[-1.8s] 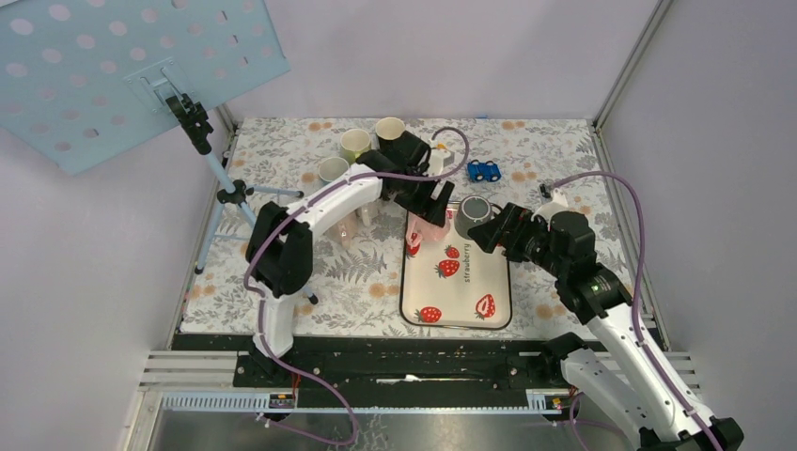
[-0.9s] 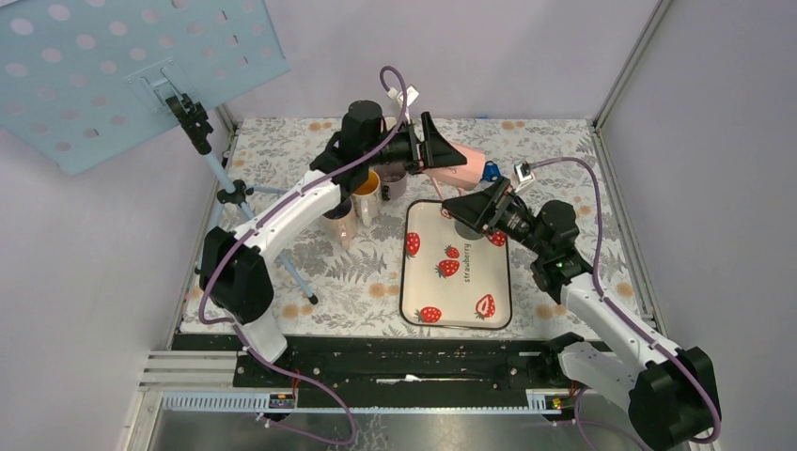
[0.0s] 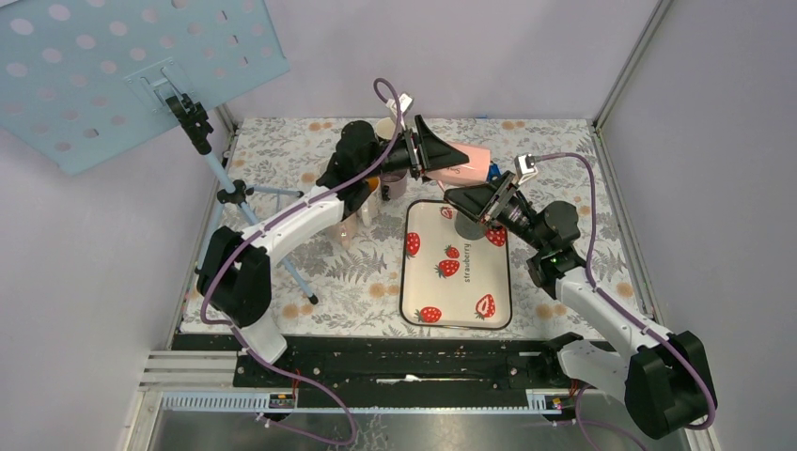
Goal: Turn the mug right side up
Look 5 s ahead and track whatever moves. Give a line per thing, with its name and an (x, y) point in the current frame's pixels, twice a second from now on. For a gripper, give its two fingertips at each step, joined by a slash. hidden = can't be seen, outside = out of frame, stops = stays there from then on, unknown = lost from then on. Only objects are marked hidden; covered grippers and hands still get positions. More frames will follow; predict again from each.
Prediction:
robot's left gripper: (462, 167)/(469, 157) (465, 165)/(471, 156) (465, 168)/(469, 159) (466, 171)/(472, 163) (463, 172)/(468, 165) (452, 171)/(450, 163) stops

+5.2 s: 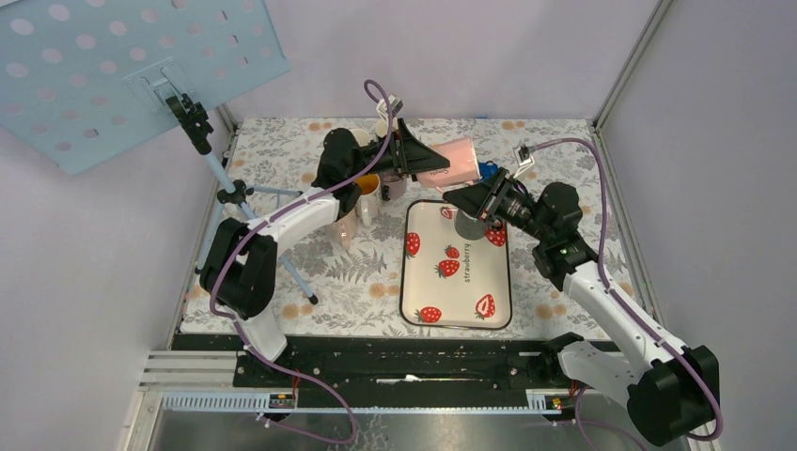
pink mug: (447, 163) (449, 168) (451, 168) (454, 165) (456, 161) (464, 160) (486, 153) (511, 148) (531, 155) (532, 161) (532, 162)
robot's left gripper: (452, 170)/(451, 162) (453, 176)/(452, 168) (453, 177)/(453, 170) (453, 173)/(454, 166) (440, 165)/(436, 156) (421, 168)/(430, 159) (409, 180)/(428, 173) (420, 197)/(442, 198) stops
robot's right gripper: (444, 193)/(446, 195) (441, 193)/(443, 195) (444, 195)/(445, 196) (446, 193)/(449, 194) (446, 186)/(448, 187) (454, 187)/(457, 188) (471, 174)/(475, 175) (506, 169)/(512, 171) (522, 174)/(527, 176) (525, 182)/(530, 184) (526, 184)/(530, 186)

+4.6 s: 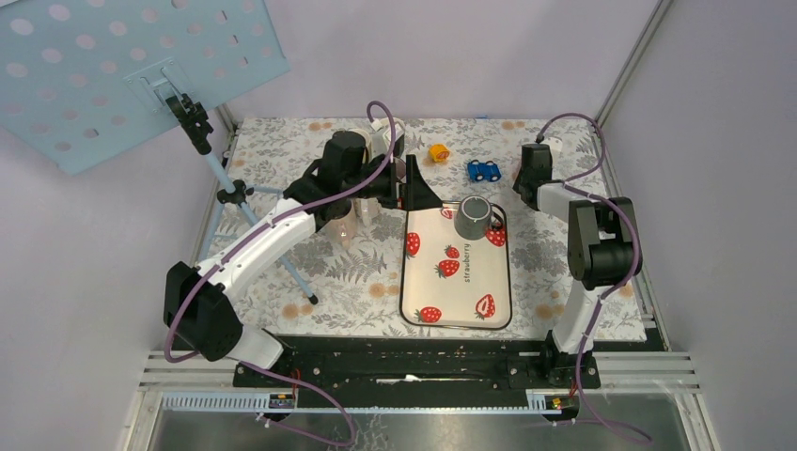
dark grey mug: (473, 217) (473, 217) (473, 217) (473, 217) (473, 217) (472, 218) (461, 228) (448, 237) stops
robot's left gripper: (421, 200)/(442, 203) (421, 200)/(442, 203) (422, 201)/(443, 205) (421, 201)/(443, 205) (419, 201)/(442, 206) (417, 201)/(440, 206) (416, 201)/(439, 206) (414, 200)/(438, 204) (394, 198)/(423, 199) (415, 247)/(446, 249) (431, 249)/(454, 252)
robot's right gripper: (526, 183)/(530, 185) (525, 183)/(530, 185) (520, 177)/(534, 182) (513, 173)/(543, 185) (498, 173)/(529, 181) (464, 197)/(493, 198) (450, 220)/(481, 224) (419, 244)/(452, 248) (435, 231)/(469, 238) (490, 209)/(522, 225) (491, 207)/(521, 223)

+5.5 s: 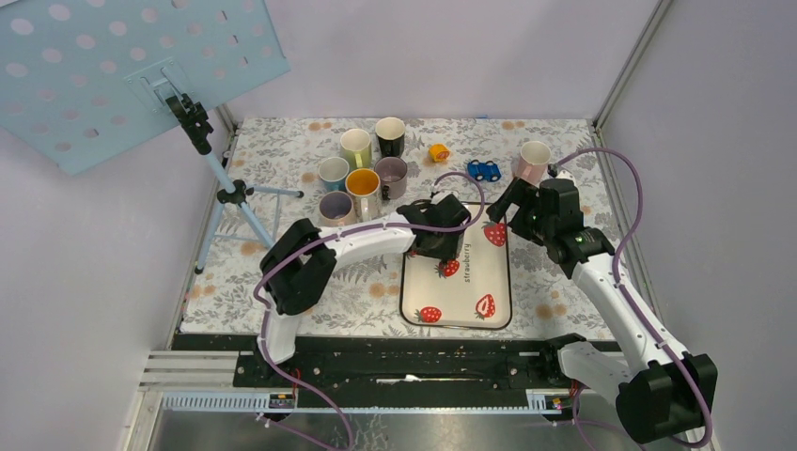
dark grey mug: (446, 238) (447, 230) (448, 223) (452, 208) (461, 188) (468, 177) (470, 176) (472, 173) (473, 168) (474, 167) (481, 166)
robot's left gripper: (434, 253)/(450, 255) (440, 249)/(445, 249) (438, 246)/(442, 247) (446, 227)/(450, 227) (455, 209)/(459, 208) (463, 194)/(467, 193) (466, 198)/(468, 196) (466, 196)/(468, 194) (468, 193)/(470, 191) (466, 197)/(473, 186) (452, 208)/(470, 199)
robot's right gripper: (489, 209)/(518, 225) (488, 211)/(517, 226) (482, 214)/(510, 228) (464, 220)/(483, 231) (455, 218)/(461, 227) (457, 202)/(452, 211) (458, 201)/(453, 208) (458, 200)/(455, 203) (459, 198)/(457, 199) (458, 200)/(458, 201) (464, 197)/(467, 199)

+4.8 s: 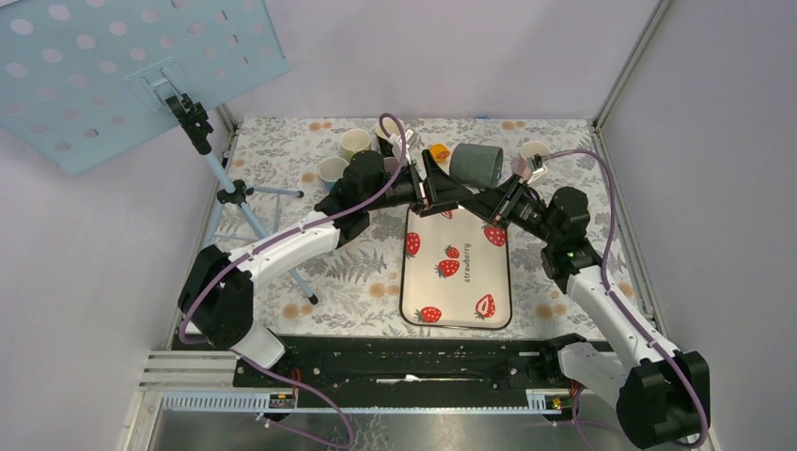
dark grey mug: (476, 166) (488, 167) (509, 184) (530, 199) (556, 197) stops
robot's left gripper: (459, 204)/(472, 193) (445, 206)/(466, 200) (434, 210)/(459, 210) stops
robot's right gripper: (460, 198)/(461, 200) (472, 199)/(475, 201) (495, 215)/(500, 217) (513, 226)/(519, 228) (537, 226)/(543, 229) (535, 219)/(540, 221) (539, 222)/(545, 225) (537, 226)/(543, 228) (537, 226)/(543, 228) (537, 225)/(542, 227) (529, 219)/(550, 228)

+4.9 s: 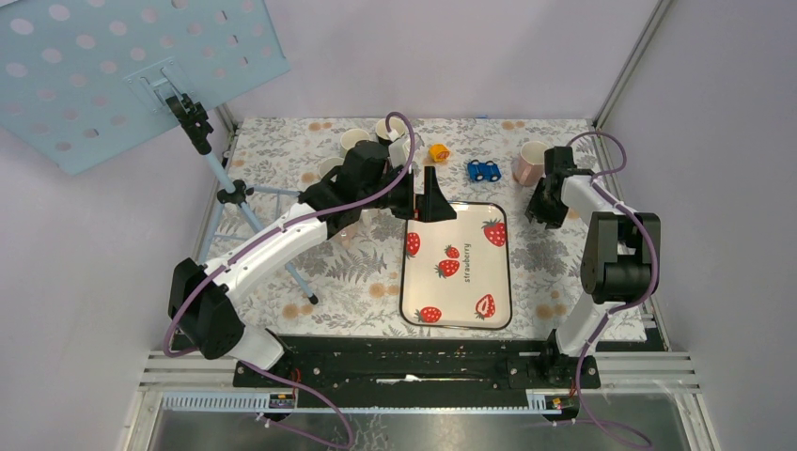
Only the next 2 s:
robot's left gripper: (430, 210)/(456, 214) (429, 210)/(454, 213) (422, 203)/(447, 206) (404, 188)/(432, 191) (379, 182)/(412, 181)
robot's right gripper: (532, 221)/(547, 227) (527, 209)/(559, 223) (534, 216)/(568, 232) (504, 211)/(539, 222) (475, 203)/(505, 206)

